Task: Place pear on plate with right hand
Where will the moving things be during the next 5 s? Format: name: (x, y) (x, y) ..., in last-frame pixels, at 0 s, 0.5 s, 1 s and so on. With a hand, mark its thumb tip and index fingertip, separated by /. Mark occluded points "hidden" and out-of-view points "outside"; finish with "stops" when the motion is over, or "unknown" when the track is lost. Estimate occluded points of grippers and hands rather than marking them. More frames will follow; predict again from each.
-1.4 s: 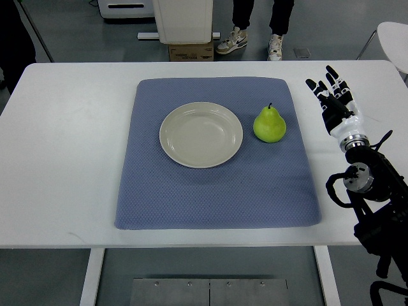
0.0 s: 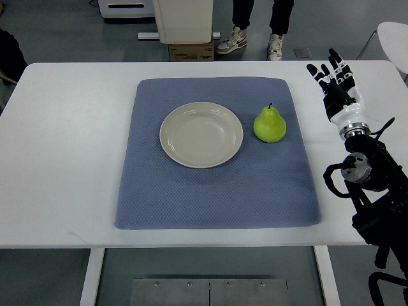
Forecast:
green pear: (270, 126) (270, 126) (270, 126) (270, 126) (269, 126) (269, 126) (268, 126) (268, 126) (267, 128) (268, 117) (249, 116)
black and white robot hand: (309, 66)/(331, 50) (299, 72)/(322, 53) (287, 80)/(311, 57) (267, 93)/(289, 63) (257, 105)/(277, 72) (254, 116)/(272, 82) (250, 127)/(267, 92) (249, 136)/(265, 101) (251, 131)/(264, 100) (253, 115)/(265, 88) (234, 115)/(243, 87)

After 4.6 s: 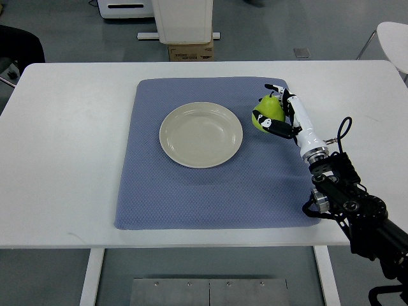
green pear: (268, 114) (245, 116) (222, 119) (204, 123) (205, 134) (207, 145) (208, 152) stops
black and white robot hand: (254, 112)/(266, 85) (230, 115)/(238, 87) (206, 119)/(211, 89) (188, 125)/(189, 92) (189, 135)/(191, 97) (190, 145)/(193, 102) (193, 144)/(197, 100) (198, 132)/(206, 87) (207, 133)/(218, 94) (214, 136)/(226, 94) (237, 121)/(255, 85)

